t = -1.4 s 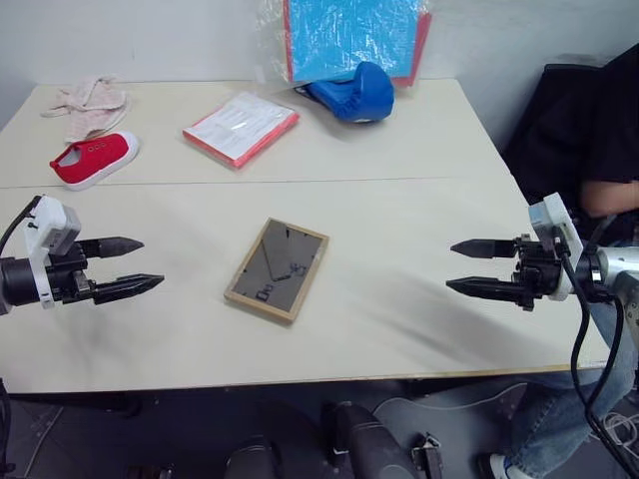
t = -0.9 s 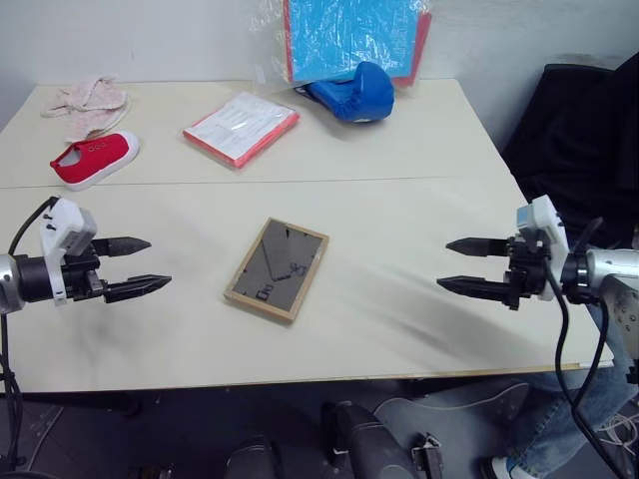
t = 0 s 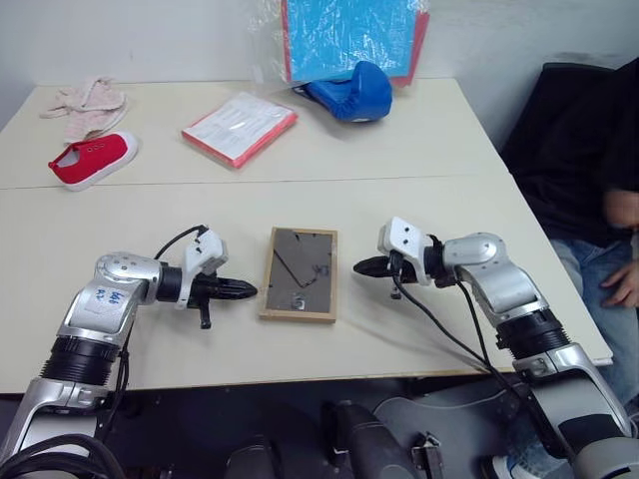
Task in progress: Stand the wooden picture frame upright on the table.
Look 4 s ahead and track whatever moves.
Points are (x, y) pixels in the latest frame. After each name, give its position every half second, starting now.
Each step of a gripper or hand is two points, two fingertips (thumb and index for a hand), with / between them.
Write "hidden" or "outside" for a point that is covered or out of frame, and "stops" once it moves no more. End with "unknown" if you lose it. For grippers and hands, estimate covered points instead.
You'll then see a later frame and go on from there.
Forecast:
wooden picture frame: (301, 274) (305, 274) (307, 271) (314, 256) (320, 249) (312, 244) (308, 241) stops
left gripper: (256, 289)/(258, 292) (266, 300)/(269, 299) (293, 302)/(299, 295) (299, 291)/(304, 287) (303, 284)/(307, 281) (297, 280)/(301, 277) (272, 269)/(279, 271) (242, 256)/(253, 264) (204, 238)/(221, 260)
right gripper: (353, 266)/(353, 269) (343, 283)/(343, 286) (341, 285)/(341, 288) (357, 255)/(353, 279) (322, 234)/(313, 275) (380, 223)/(371, 272) (372, 218)/(366, 248) (341, 214)/(337, 219) (332, 213)/(329, 208)
person's hand: (601, 285)/(603, 305) (607, 290)/(609, 310) (611, 294)/(612, 315) (609, 290)/(610, 310) (605, 287)/(605, 308) outside outside (588, 272)/(596, 290) (586, 273)/(594, 290)

